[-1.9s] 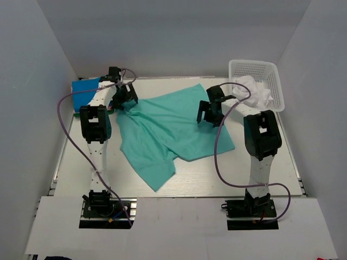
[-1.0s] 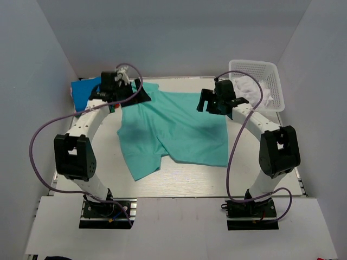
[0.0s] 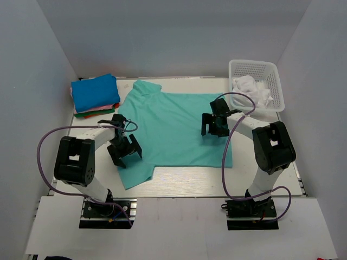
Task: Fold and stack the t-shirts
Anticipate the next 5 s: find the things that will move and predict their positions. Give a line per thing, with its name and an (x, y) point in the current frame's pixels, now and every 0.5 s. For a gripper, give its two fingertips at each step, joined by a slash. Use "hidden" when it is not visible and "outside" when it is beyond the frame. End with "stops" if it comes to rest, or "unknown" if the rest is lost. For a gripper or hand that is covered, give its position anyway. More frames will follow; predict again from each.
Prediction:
teal t-shirt: (169, 132) (167, 133) (166, 133) (166, 133) (165, 135) (165, 135) (165, 135) (164, 133) (165, 127) (165, 122) (165, 121)
robot's left gripper: (125, 166)/(140, 157) (116, 151)/(133, 143) (119, 190)/(135, 178) (120, 189)/(134, 177) (128, 185)/(131, 183) (128, 183)/(128, 183) (129, 178)/(129, 178) (130, 164)/(130, 164) (133, 143)/(133, 143) (130, 128)/(130, 128) (125, 117)/(138, 107)
robot's right gripper: (203, 134)/(219, 135) (204, 125)/(220, 125) (209, 143)/(225, 145) (211, 143)/(227, 146) (215, 147)/(232, 150) (217, 162)/(232, 165) (220, 170)/(229, 172) (223, 161)/(223, 161) (220, 139)/(220, 139) (223, 129)/(223, 129) (217, 121)/(226, 123)

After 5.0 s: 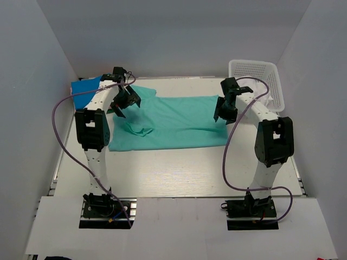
teal t-shirt: (165, 121) (165, 121) (165, 121) (166, 118) (166, 118) (166, 118) (167, 129) (168, 139) (168, 142) stops
robot's left gripper: (125, 117)/(138, 107) (124, 137)/(139, 128) (142, 136)/(156, 129) (142, 109)/(156, 103) (140, 99)/(154, 94) (122, 116)/(137, 109) (120, 139)/(134, 131) (113, 162)/(128, 151) (121, 103)/(136, 96) (123, 104)/(137, 99) (131, 106)/(132, 106)
robot's right gripper: (216, 121)/(226, 123) (201, 131)/(216, 132) (200, 133)/(214, 134) (201, 135)/(216, 136) (203, 134)/(218, 135) (203, 132)/(218, 134) (206, 136)/(221, 138) (208, 147)/(223, 148) (209, 104)/(225, 108) (209, 105)/(225, 108) (208, 108)/(224, 111)

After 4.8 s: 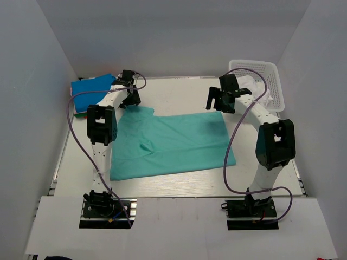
teal t-shirt: (168, 143) (168, 143) (168, 143) (168, 142) (168, 141) (170, 144) (173, 149) (172, 153) stops
robot's left gripper: (126, 108)/(136, 105) (132, 107)/(132, 107) (131, 109)/(131, 109) (131, 108)/(131, 108) (128, 103)/(128, 103) (125, 115)/(125, 115) (121, 130)/(121, 130) (122, 147)/(122, 147) (116, 175)/(131, 162) (128, 152)/(142, 141) (133, 154)/(146, 143)
robot's right gripper: (208, 108)/(224, 111) (207, 106)/(221, 109) (208, 109)/(222, 113) (210, 110)/(215, 111) (213, 112)/(213, 112) (214, 109)/(214, 109) (215, 113)/(215, 113) (216, 122)/(216, 122) (218, 136)/(235, 139) (201, 117)/(217, 117) (211, 131)/(227, 131)

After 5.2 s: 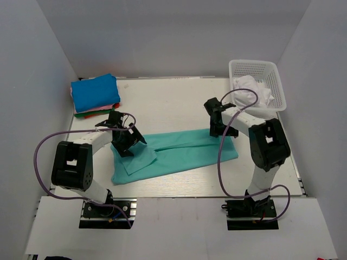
teal t-shirt: (171, 154) (171, 154) (176, 145) (178, 131) (183, 131) (184, 131) (185, 131) (185, 131) (185, 130) (186, 125) (185, 117)
robot's left gripper: (133, 154)/(146, 143) (133, 154)/(146, 143) (139, 133)/(152, 124) (172, 96)/(182, 90) (189, 93)/(198, 88) (163, 79)/(178, 75) (149, 177)/(166, 173) (158, 181)/(169, 179) (167, 179)/(167, 179) (173, 164)/(173, 164) (173, 142)/(173, 142)
robot's right gripper: (219, 136)/(235, 137) (229, 141)/(246, 145) (203, 133)/(218, 133) (189, 177)/(203, 173) (186, 182)/(200, 175) (192, 172)/(206, 164) (196, 180)/(207, 176) (196, 181)/(203, 179) (200, 180)/(200, 180) (200, 168)/(200, 168) (198, 147)/(198, 147)

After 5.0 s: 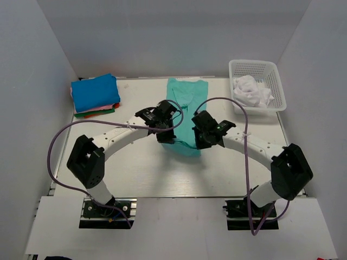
teal t-shirt: (185, 118) (184, 111) (184, 107) (185, 106) stops
robot's left gripper: (173, 142)/(173, 142) (171, 121)/(171, 121) (171, 108)/(171, 108) (171, 104)/(171, 104) (172, 97)/(172, 97) (171, 99)/(171, 99) (165, 96)/(178, 92) (171, 106)/(183, 101) (171, 124)/(182, 119) (169, 123)/(181, 119) (156, 119)/(170, 116)
robot's right gripper: (198, 147)/(198, 147) (197, 124)/(197, 124) (199, 114)/(199, 114) (201, 108)/(201, 108) (202, 102)/(202, 102) (203, 103)/(203, 103) (195, 99)/(209, 101) (184, 96)/(197, 98) (182, 96)/(194, 101) (186, 85)/(198, 89) (187, 109)/(201, 111)

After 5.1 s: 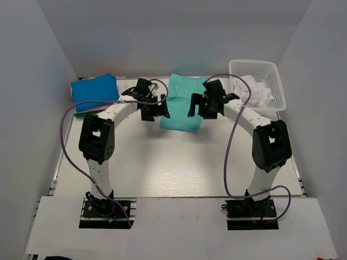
teal t-shirt: (185, 103) (185, 103) (185, 104) (183, 110) (178, 127) (175, 135) (175, 131) (174, 124) stops
robot's left gripper: (155, 121)/(170, 117) (160, 128)/(166, 126) (165, 127)/(165, 127) (161, 134)/(161, 134) (156, 139)/(156, 139) (155, 134)/(155, 134) (157, 117)/(157, 117) (158, 107)/(158, 107) (149, 104)/(163, 97) (158, 99)/(170, 93) (159, 109)/(171, 103)
robot's right gripper: (188, 116)/(203, 118) (190, 131)/(201, 134) (194, 130)/(194, 130) (196, 135)/(196, 135) (199, 143)/(199, 143) (197, 138)/(197, 138) (195, 122)/(195, 122) (193, 113)/(193, 113) (186, 106)/(197, 111) (177, 101)/(187, 105) (179, 105)/(188, 112)

